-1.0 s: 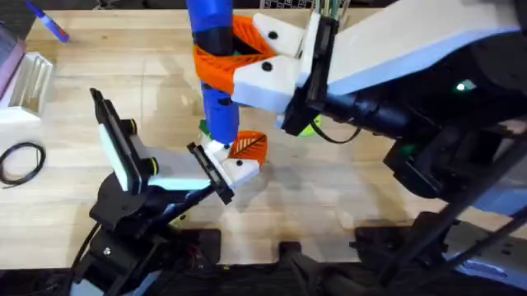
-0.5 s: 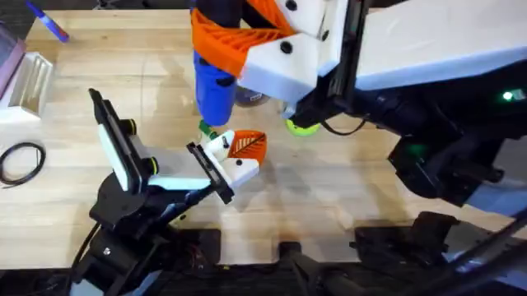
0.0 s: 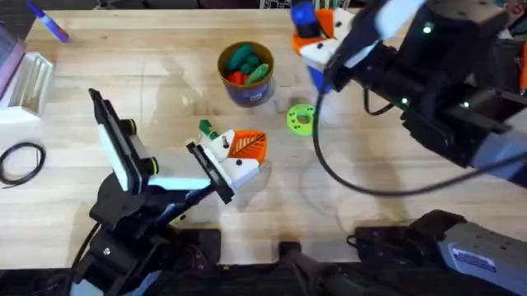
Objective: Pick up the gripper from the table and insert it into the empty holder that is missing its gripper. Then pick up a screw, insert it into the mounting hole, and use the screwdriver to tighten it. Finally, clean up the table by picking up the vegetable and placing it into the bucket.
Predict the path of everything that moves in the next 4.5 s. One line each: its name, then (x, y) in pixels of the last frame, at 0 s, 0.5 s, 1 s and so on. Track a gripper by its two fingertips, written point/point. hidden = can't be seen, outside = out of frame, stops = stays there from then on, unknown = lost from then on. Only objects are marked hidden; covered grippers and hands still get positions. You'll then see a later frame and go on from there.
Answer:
blue electric screwdriver: (311, 47) hidden hidden (361, 94) stops
green toy vegetable: (214, 136) (214, 136) (214, 136) (214, 136) hidden hidden hidden (215, 138) (221, 91) (252, 64)
small metal screw: (225, 141) (225, 141) (215, 130) (207, 122) hidden hidden hidden hidden (165, 150) (165, 150)
robot's left gripper: (267, 137)/(267, 137) (267, 137)/(267, 137) (264, 134)/(269, 139) (250, 119)/(282, 152) (206, 121)/(247, 128) (210, 126)/(248, 123) (197, 133)/(231, 117) (217, 136)/(218, 136) (225, 84)/(225, 84) (247, 54)/(260, 48)
robot's right gripper: (307, 29)/(307, 29) (343, 87)/(343, 87) (341, 106)/(347, 77) (344, 115)/(360, 85) (346, 86)/(370, 53) (334, 88)/(357, 53) stops

